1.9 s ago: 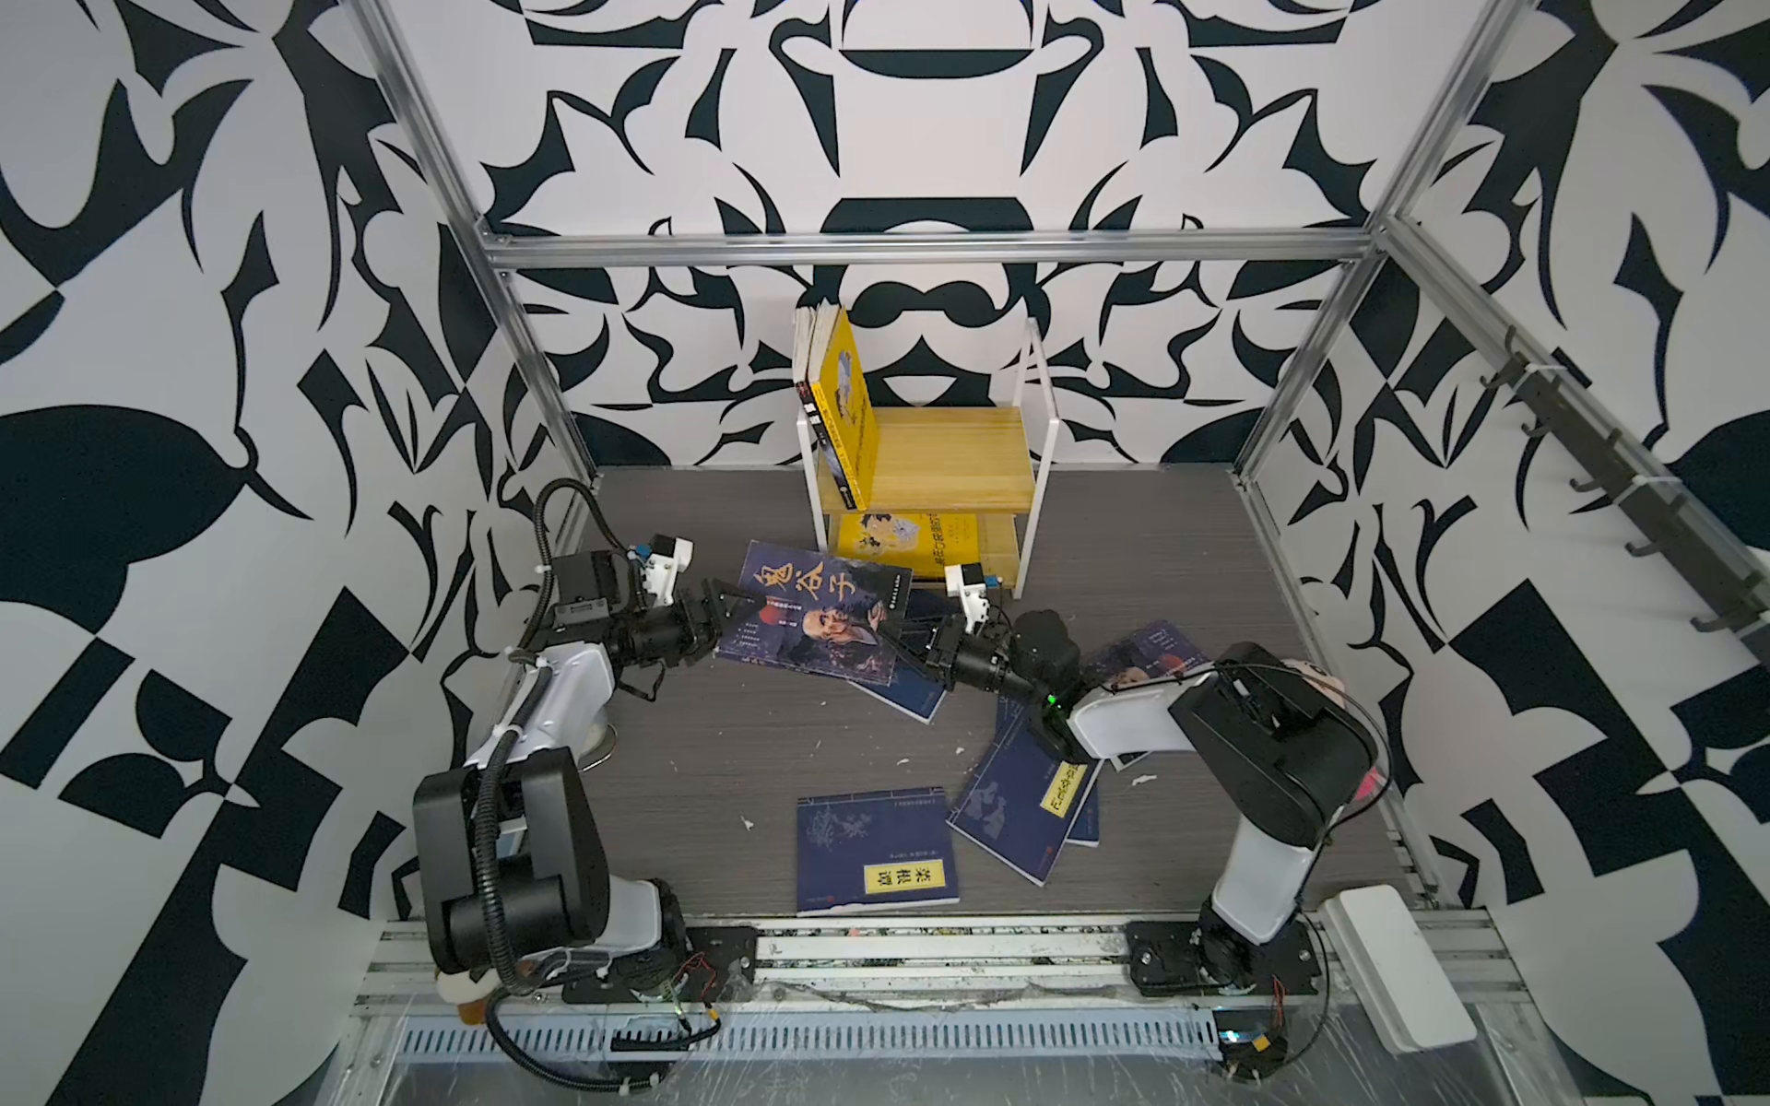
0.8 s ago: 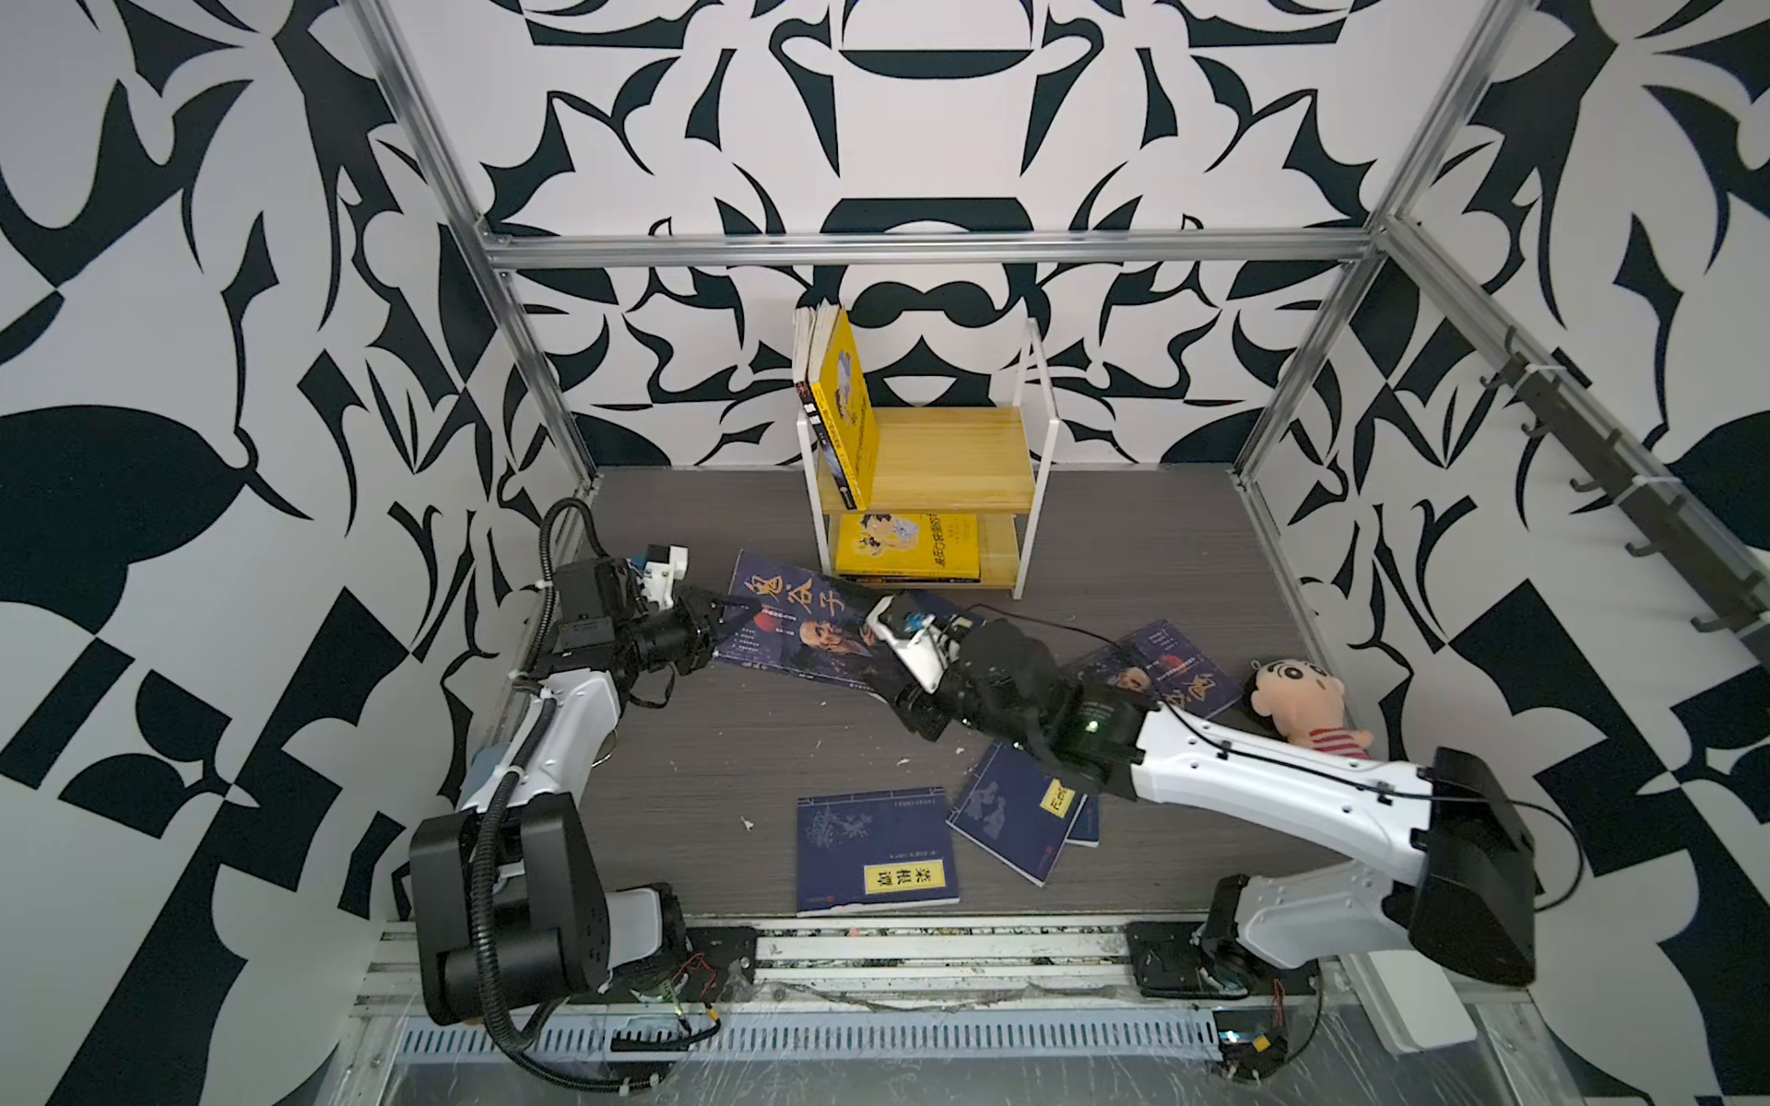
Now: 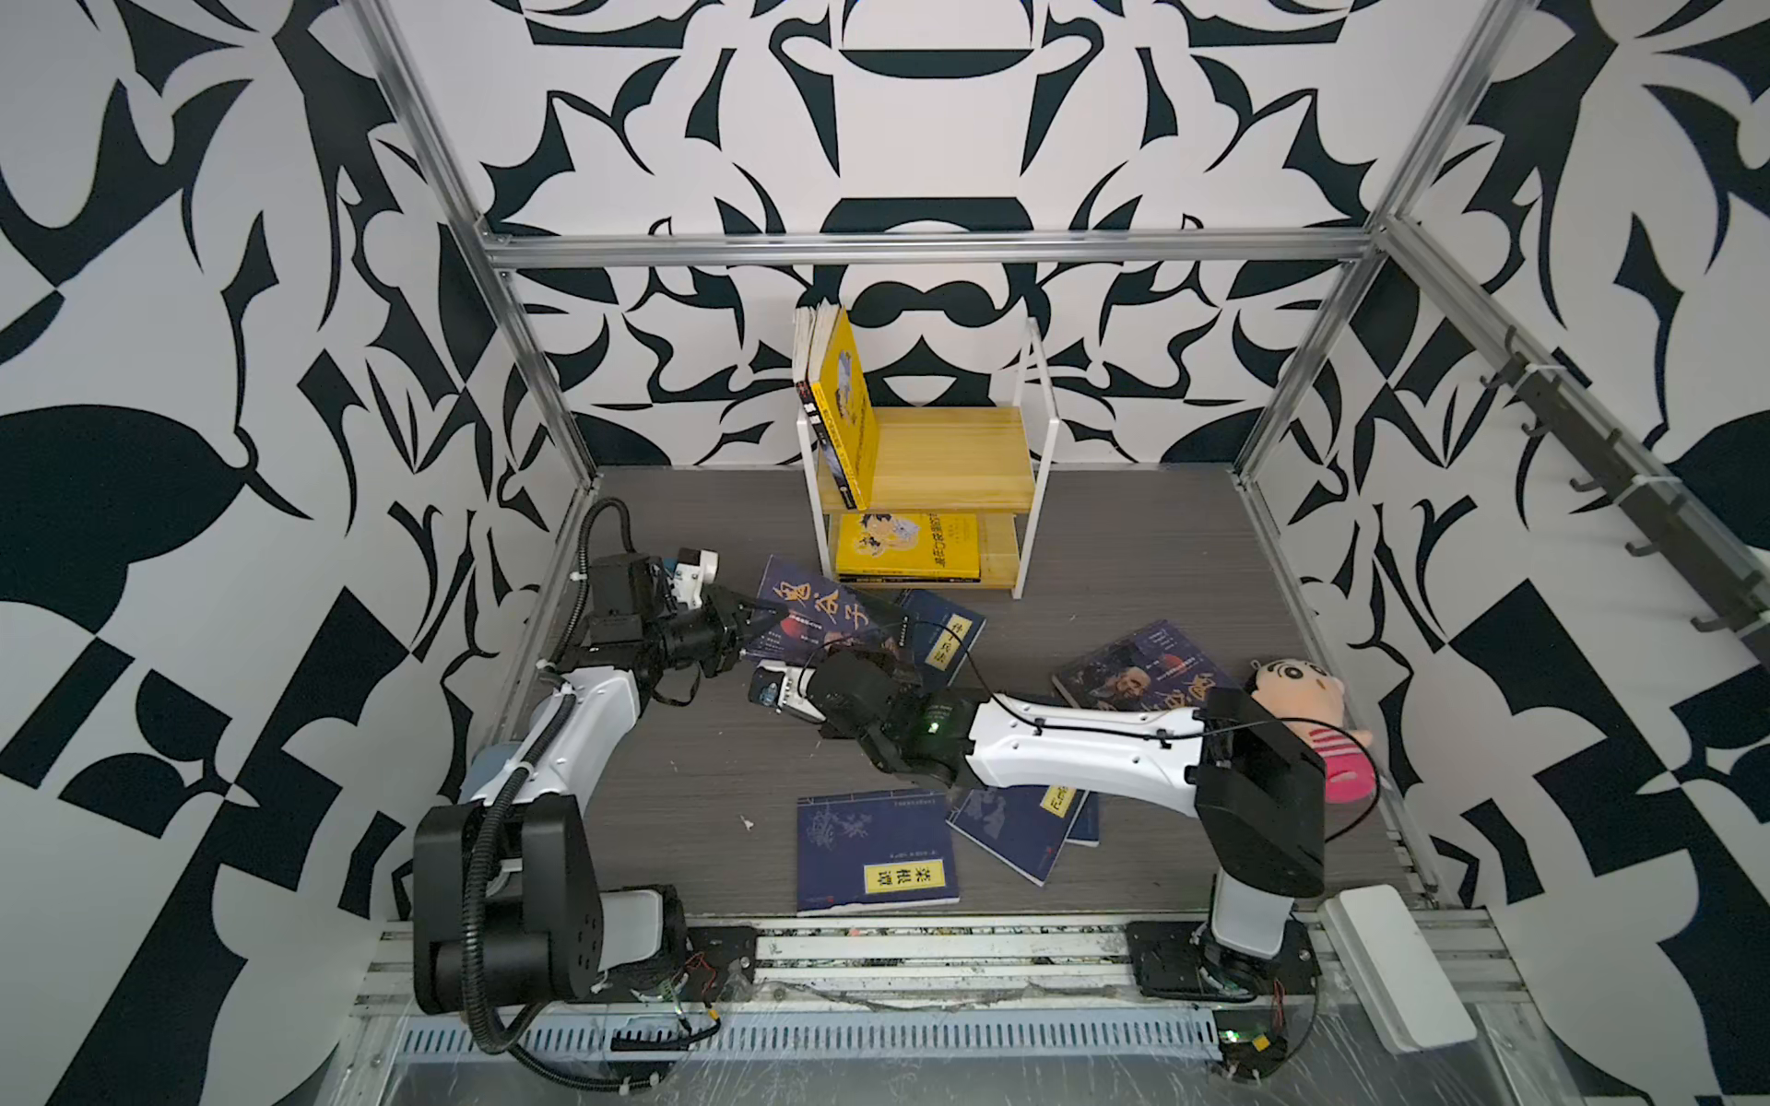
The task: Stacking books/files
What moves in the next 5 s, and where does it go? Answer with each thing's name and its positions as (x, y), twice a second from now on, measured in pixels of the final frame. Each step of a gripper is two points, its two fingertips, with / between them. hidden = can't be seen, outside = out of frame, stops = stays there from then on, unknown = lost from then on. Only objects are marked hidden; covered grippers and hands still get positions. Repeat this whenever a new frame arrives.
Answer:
dark purple book with portrait cover: (827, 617) (882, 614) (915, 561) (913, 549) stops
robot's left gripper: (783, 616)/(785, 611) (722, 629)/(755, 595) (643, 637)/(695, 607) stops
robot's right gripper: (829, 658)/(829, 655) (889, 629)/(889, 624) (926, 579)/(927, 575) (911, 565)/(911, 562) (905, 548)/(905, 544) (910, 529)/(910, 525) (903, 540)/(903, 536) (914, 568)/(914, 564) (913, 558)/(913, 554) (900, 556)/(900, 551) (907, 594)/(906, 565)

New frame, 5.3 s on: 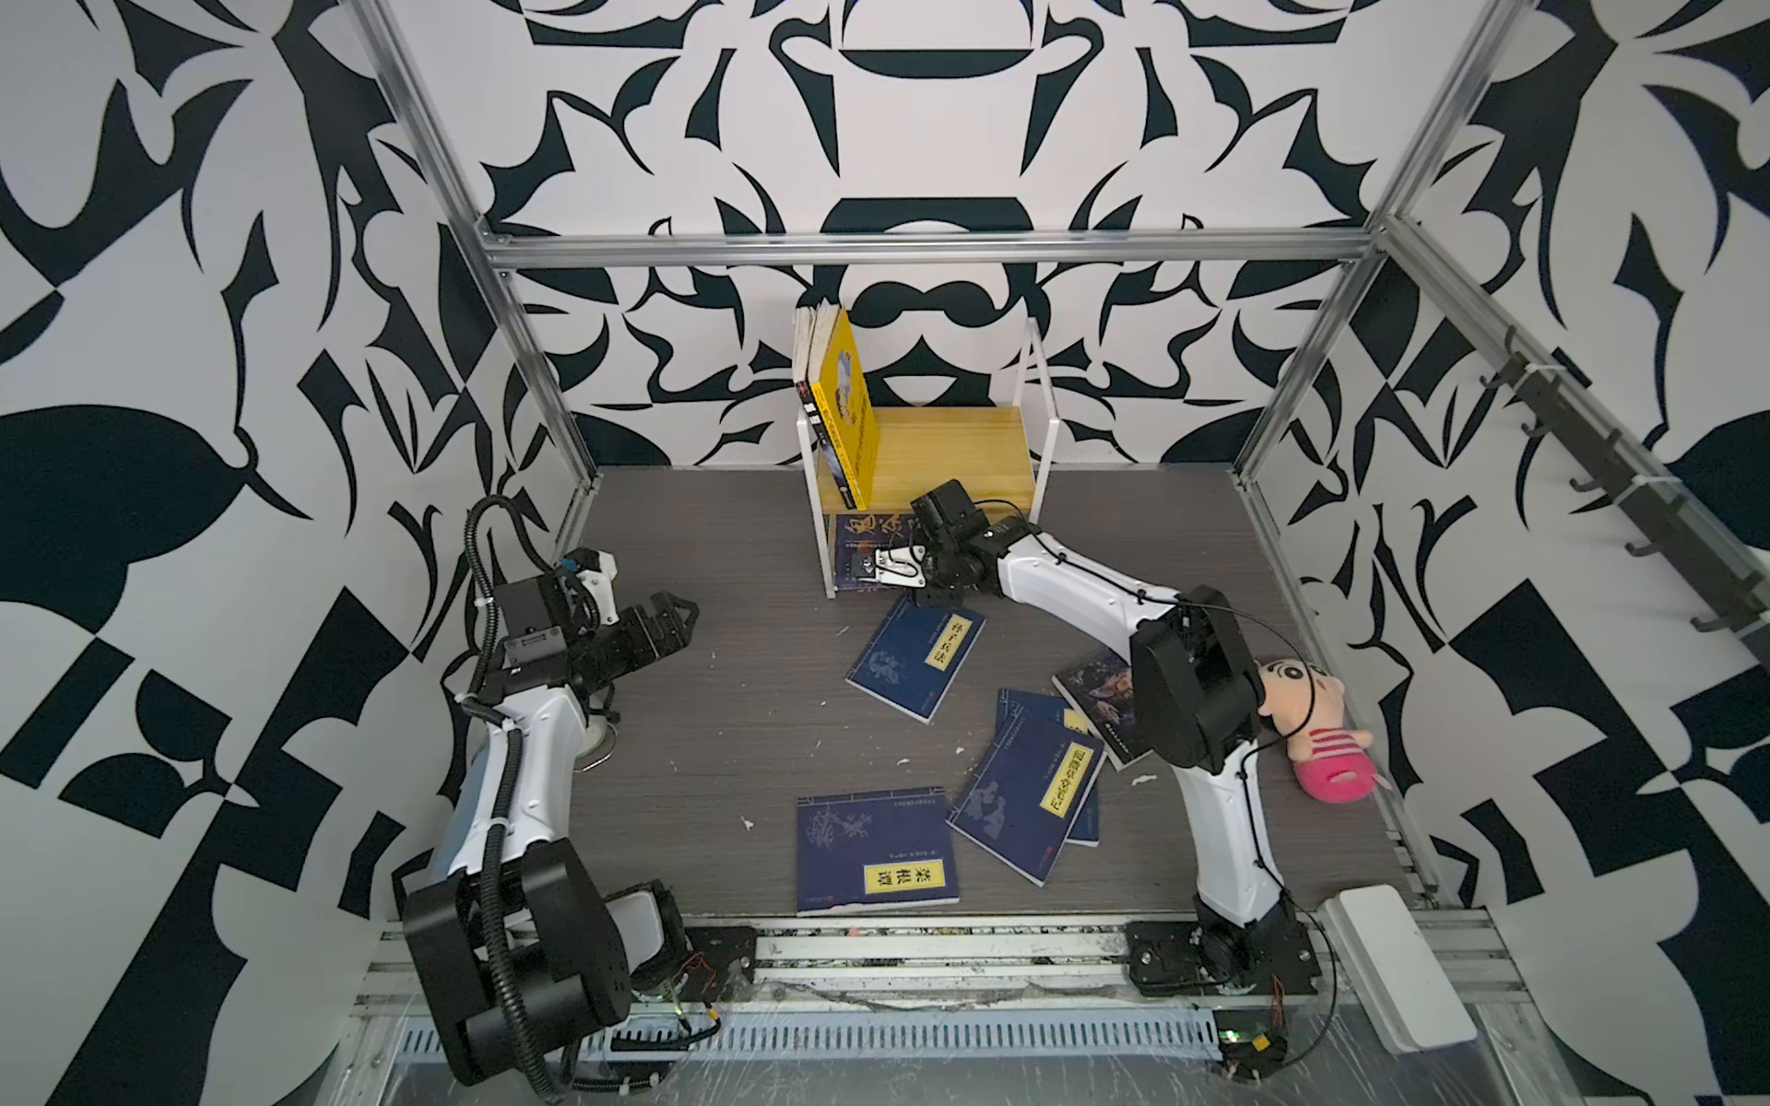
navy book with yellow label: (877, 849) (877, 849) (877, 849) (877, 849) (877, 849) (877, 849) (877, 849) (840, 816) (800, 774) (795, 767) (795, 758)
robot's left gripper: (636, 636)/(691, 610) (635, 636)/(690, 610) (635, 637)/(690, 611) (638, 635)/(693, 610) (711, 643)/(766, 644) (722, 663)/(776, 669) (722, 666)/(776, 673) (733, 672)/(787, 683) (747, 696)/(795, 704) (760, 698)/(796, 698) (781, 699)/(808, 697)
robot's right gripper: (910, 590)/(910, 563) (909, 571)/(910, 551) (912, 567)/(915, 551) (912, 568)/(916, 549) (902, 681)/(906, 644) (918, 876)/(902, 804) (924, 904)/(908, 835) (898, 848)/(889, 801) (879, 752)/(879, 706) (865, 811)/(863, 771) (832, 789)/(831, 757)

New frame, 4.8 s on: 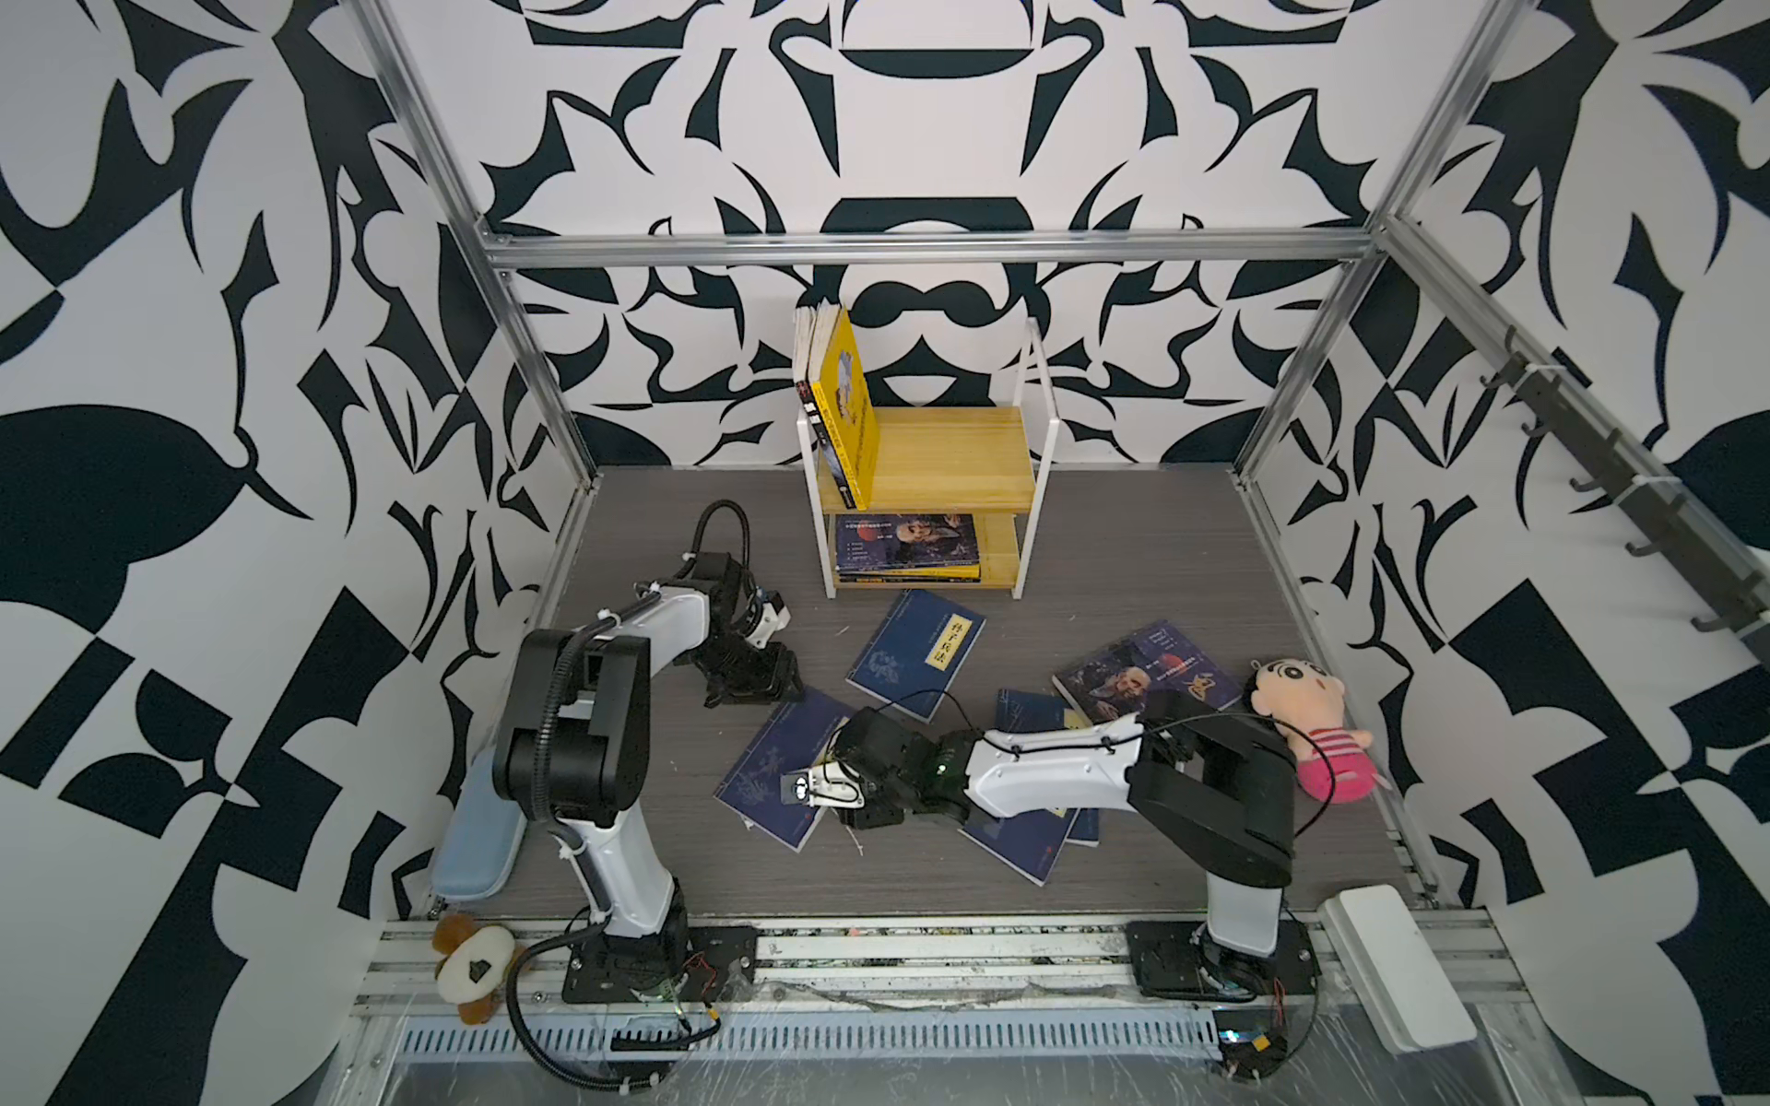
navy book with yellow label: (794, 766) (797, 746) (801, 726) (806, 712) (807, 706) (803, 691) (784, 650) (765, 608) (768, 555) (786, 534) (809, 565)
robot's left gripper: (772, 700)/(802, 698) (786, 694)/(810, 691) (789, 698)/(812, 695) (730, 665)/(781, 657) (748, 683)/(788, 663) (767, 706)/(795, 681) (784, 667)/(787, 664) (722, 607)/(725, 605) (722, 548)/(724, 547) (742, 537)/(743, 537) (709, 488)/(739, 497)
robot's right gripper: (838, 799)/(836, 761) (832, 775)/(831, 749) (832, 746)/(832, 745) (838, 713)/(838, 713) (842, 691)/(842, 691) (845, 681)/(845, 681) (857, 740)/(854, 718) (817, 717)/(844, 655) (815, 603)/(841, 598) (817, 572)/(823, 579) (841, 563)/(842, 563)

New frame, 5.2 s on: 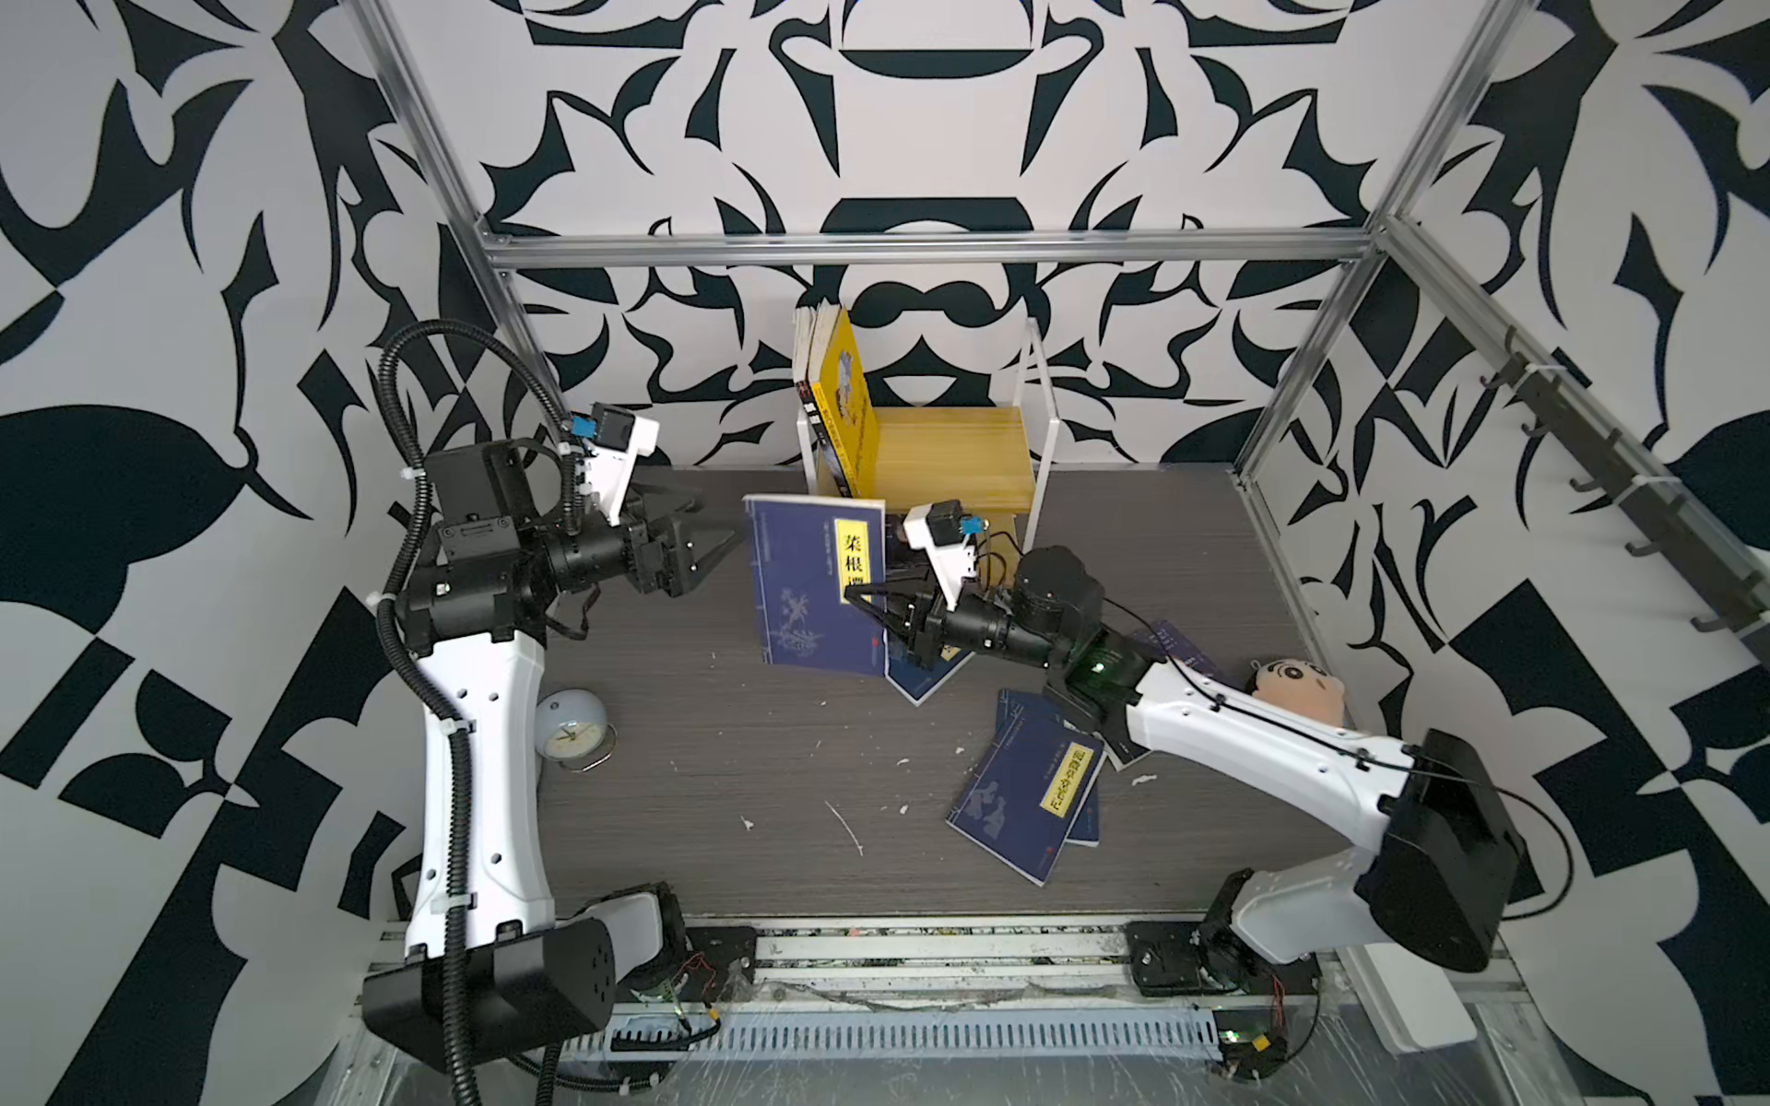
navy book with yellow label: (819, 583) (825, 606) (831, 629) (815, 585) (795, 528) (807, 531) (961, 389) (899, 410) (881, 412) (867, 413) (863, 415)
robot's left gripper: (704, 498)/(745, 527) (799, 596)/(821, 640) (809, 635)/(811, 638) (765, 543)/(768, 542) (761, 528)/(763, 526) (706, 536)/(739, 516) (659, 586)/(720, 571) (652, 576)/(714, 563) stops
robot's right gripper: (849, 592)/(849, 591) (857, 672)/(857, 671) (866, 652)/(868, 632) (807, 653)/(831, 587) (782, 585)/(791, 566) (849, 550)/(849, 550) (973, 419)/(974, 419) (912, 439)/(913, 439) (890, 447)/(891, 447) (861, 458)/(873, 455) (835, 482)/(855, 470)

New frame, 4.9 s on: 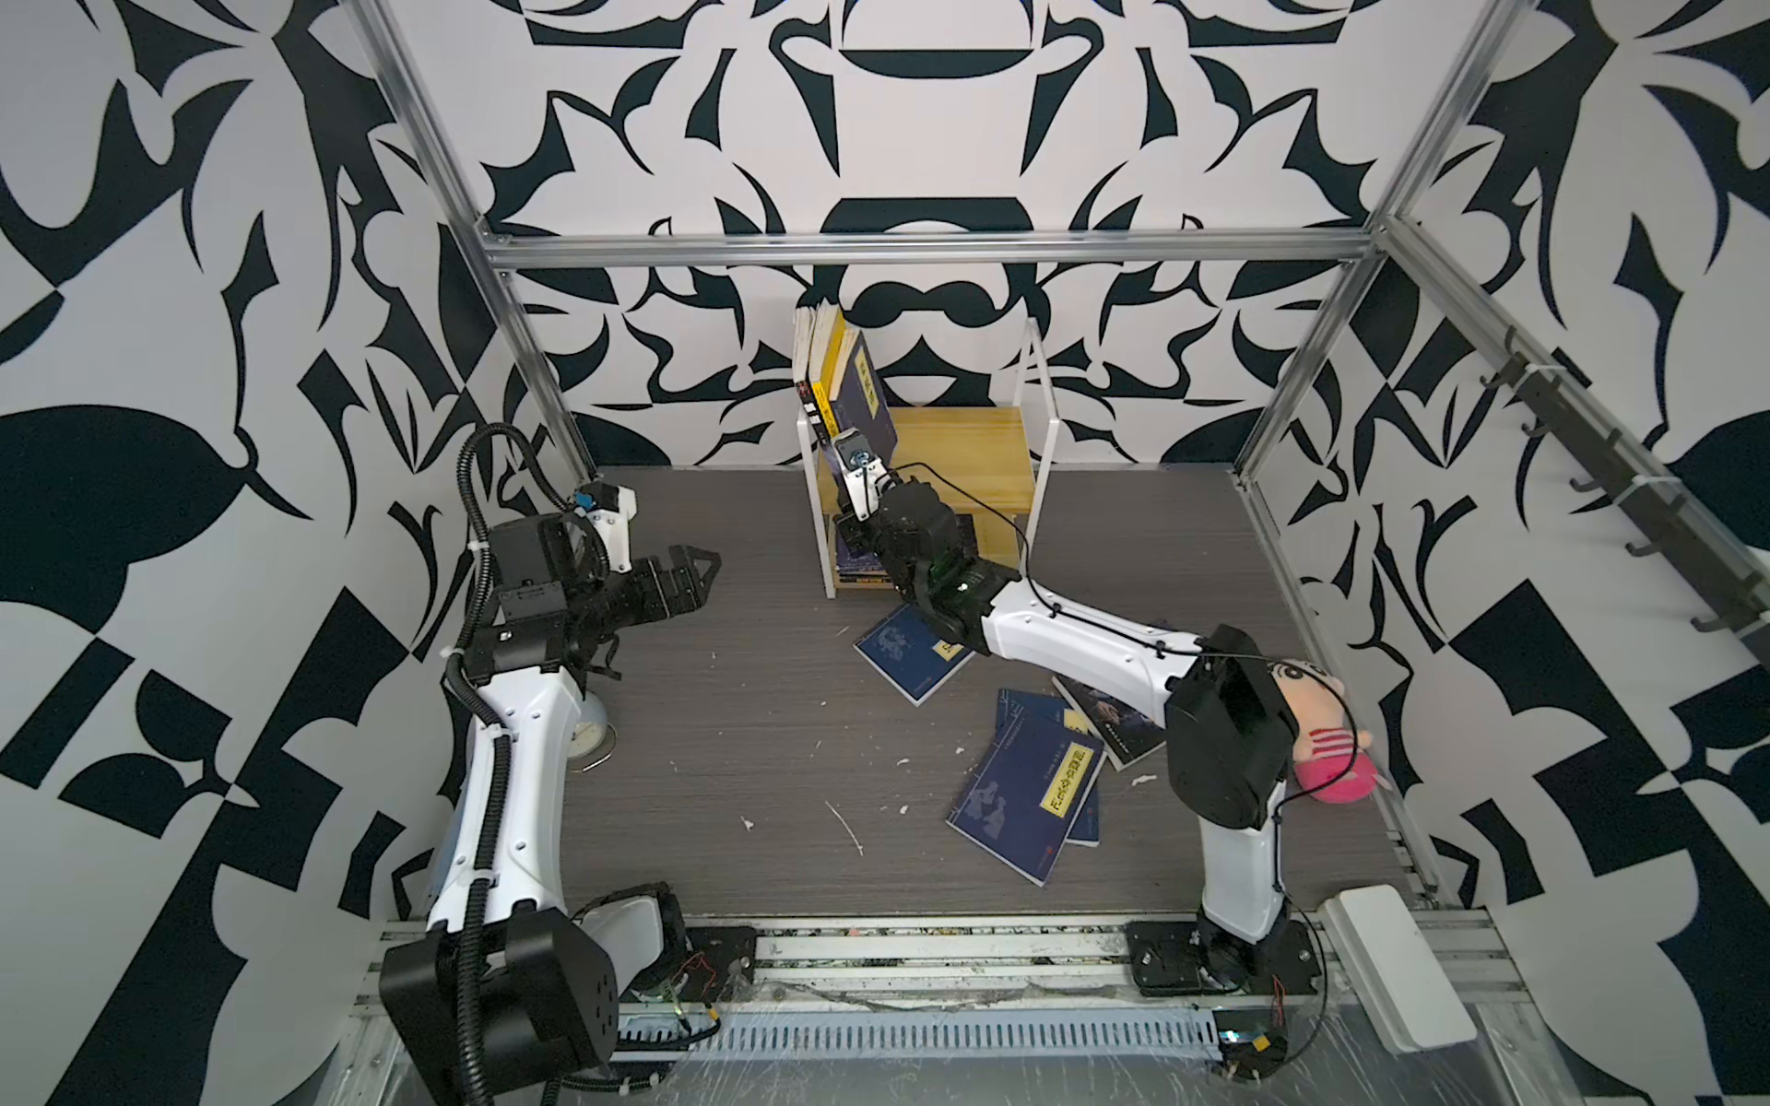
blue book with yellow label: (926, 644) (926, 644) (926, 644) (925, 644) (908, 647) (841, 661) (835, 664) (852, 661) (854, 640) (868, 612) (889, 580)
robot's left gripper: (652, 573)/(713, 560) (657, 580)/(717, 567) (741, 632)/(788, 609) (743, 635)/(790, 607) (742, 637)/(788, 609) (750, 659)/(796, 631) (769, 664)/(794, 647) (788, 663)/(807, 651) (788, 663)/(817, 646) (753, 576)/(813, 593) (843, 574)/(880, 632)
robot's right gripper: (839, 478)/(859, 467) (865, 535)/(893, 514) (993, 590)/(1028, 589) (986, 606)/(1012, 610) (973, 611)/(994, 614) (891, 684)/(909, 681) (915, 653)/(932, 659) (899, 668)/(913, 678) (891, 643)/(893, 644) (915, 605)/(915, 606) (925, 583)/(925, 583)

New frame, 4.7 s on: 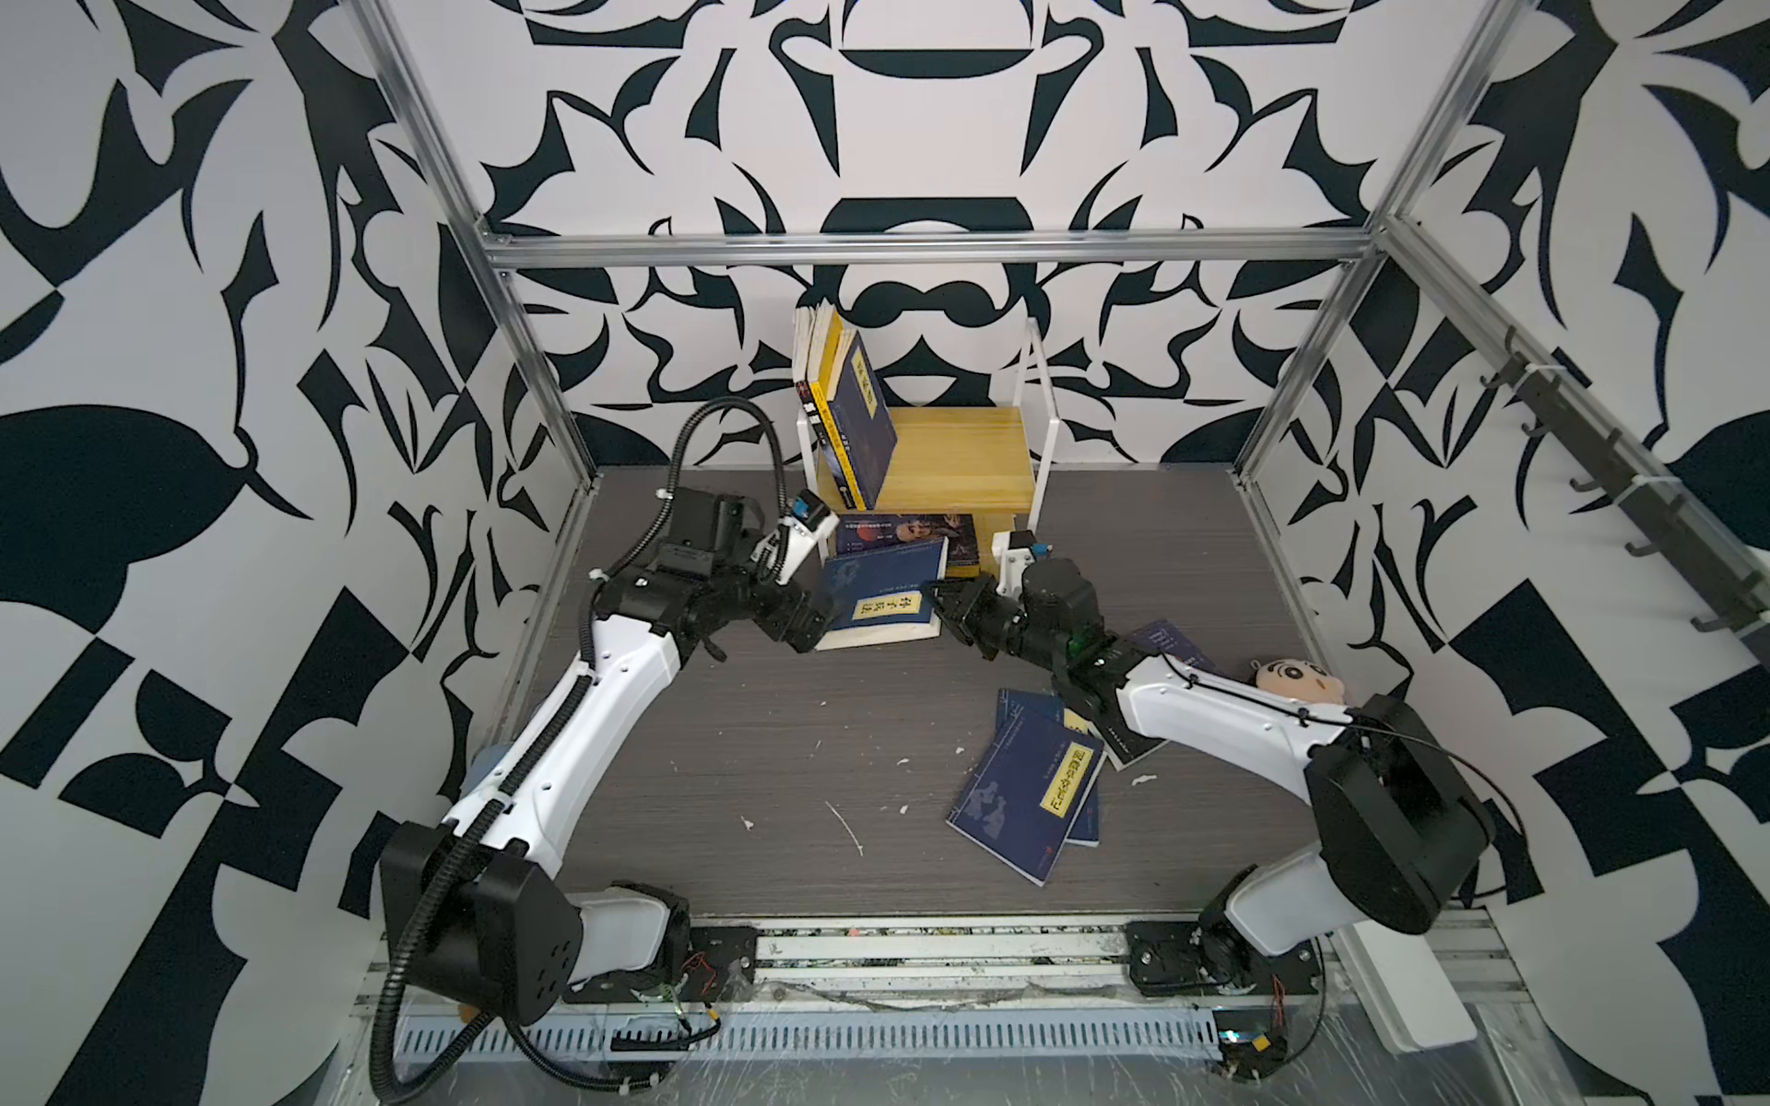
blue book with yellow label: (880, 592) (896, 572) (896, 572) (896, 572) (894, 582) (891, 592) (875, 590) (882, 611) (900, 591) (919, 559) (940, 468)
robot's left gripper: (794, 562)/(845, 608) (852, 577)/(885, 634) (866, 568)/(888, 610) (870, 569)/(894, 624) (870, 565)/(889, 608) (880, 591)/(880, 592) (827, 587)/(829, 589) (843, 618)/(844, 620) (847, 631)/(847, 633) (784, 572)/(819, 623) (659, 564)/(729, 578)
robot's right gripper: (921, 594)/(921, 594) (927, 578)/(928, 578) (928, 577)/(929, 577) (928, 577)/(928, 577) (928, 577)/(928, 578) (931, 570)/(935, 579) (965, 566)/(984, 556) (948, 638)/(962, 595) (937, 595)/(934, 562) (942, 568)/(942, 566) (962, 473)/(964, 472)

